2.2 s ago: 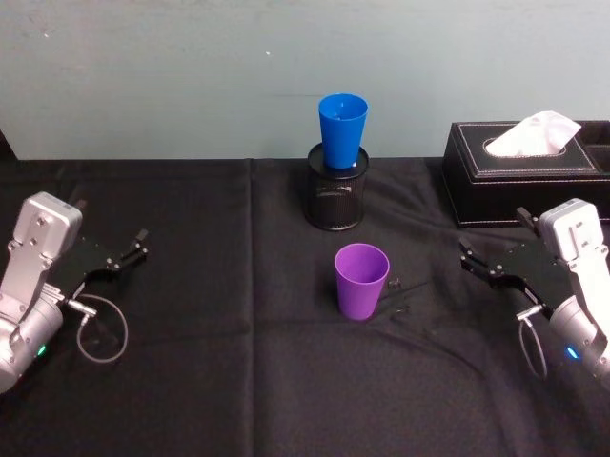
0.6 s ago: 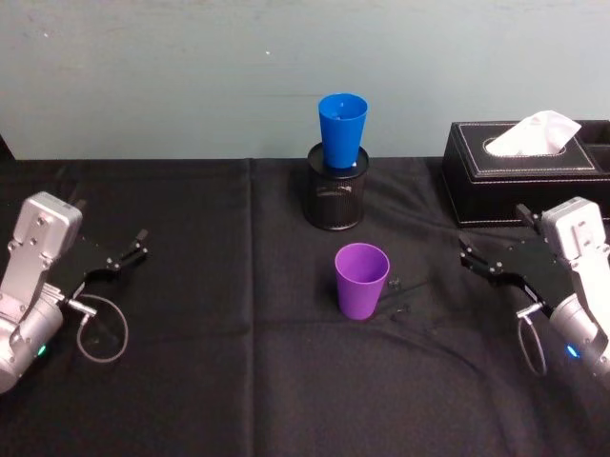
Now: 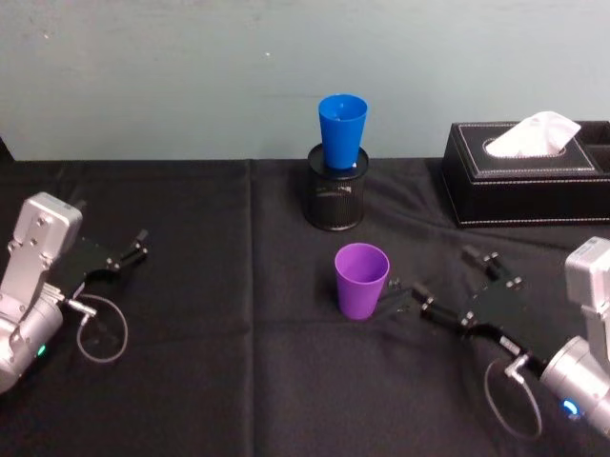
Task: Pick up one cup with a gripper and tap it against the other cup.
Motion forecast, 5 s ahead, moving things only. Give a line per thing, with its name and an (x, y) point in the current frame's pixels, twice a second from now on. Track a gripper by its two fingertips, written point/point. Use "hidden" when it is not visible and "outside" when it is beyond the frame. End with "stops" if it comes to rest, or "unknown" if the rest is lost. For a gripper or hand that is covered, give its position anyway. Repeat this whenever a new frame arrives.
purple plastic cup: (360, 281) (360, 281) (360, 281) (361, 280) (361, 279) (361, 279) (361, 278) (364, 247) (367, 208) stops
right gripper: (415, 289)/(465, 251) (369, 326)/(412, 281) (349, 304)/(391, 265) (340, 290)/(381, 253) (336, 281)/(378, 248) (332, 278)/(375, 247) (335, 275)/(371, 249) (337, 242)/(372, 216) (338, 201)/(376, 175) (342, 196)/(380, 171) (341, 196)/(379, 171)

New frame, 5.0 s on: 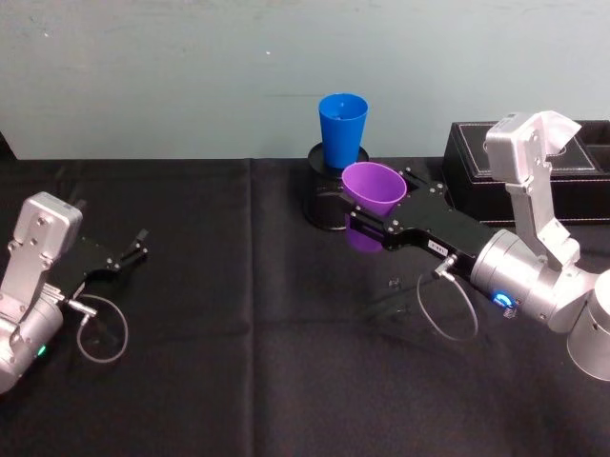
purple plastic cup: (370, 205) (370, 205) (370, 205) (370, 205) (370, 205) (370, 205) (370, 205) (369, 204) (362, 198) (354, 176) (353, 166)
right gripper: (341, 196)/(379, 171) (341, 196)/(379, 171) (341, 196)/(379, 171) (341, 196)/(379, 171) (341, 196)/(379, 171) (341, 196)/(379, 171) (341, 196)/(379, 171) (340, 196)/(378, 171) (334, 189)/(369, 167) (327, 168)/(361, 147) (326, 156)/(360, 137)

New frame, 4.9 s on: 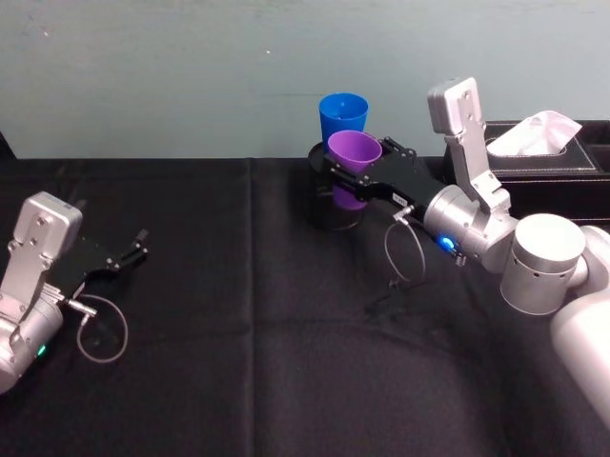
purple plastic cup: (353, 169) (356, 155) (355, 148) (355, 147) (355, 147) (355, 147) (355, 147) (355, 147) (355, 147) (356, 149) (359, 193)
right gripper: (325, 159)/(359, 140) (329, 143)/(363, 125) (327, 135)/(362, 118) (327, 133)/(361, 115) (327, 133)/(361, 116) (327, 133)/(361, 116) (327, 133)/(361, 116) (327, 133)/(361, 116) (327, 133)/(361, 116) (328, 135)/(363, 118) (331, 182)/(366, 161)

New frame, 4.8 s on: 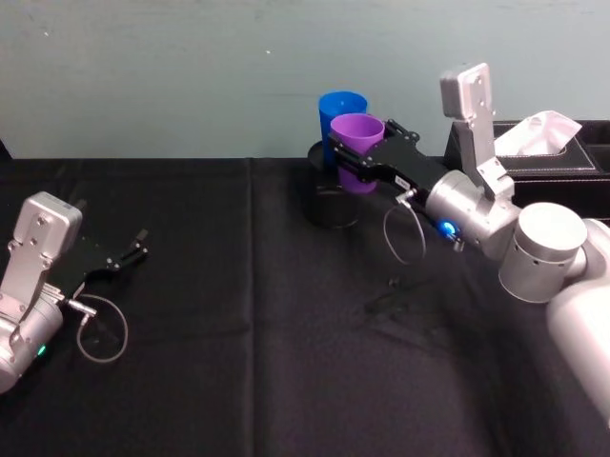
purple plastic cup: (357, 151) (361, 256) (357, 261) (361, 278) (360, 281) (360, 286) stops
right gripper: (331, 137)/(365, 120) (332, 248)/(368, 222) (329, 255)/(364, 228) (334, 270)/(369, 245) (333, 274)/(367, 249) (331, 278)/(369, 246) (328, 266)/(371, 229) (358, 243)/(407, 215) (396, 218)/(452, 202) (412, 208)/(470, 196) (413, 207)/(471, 195)

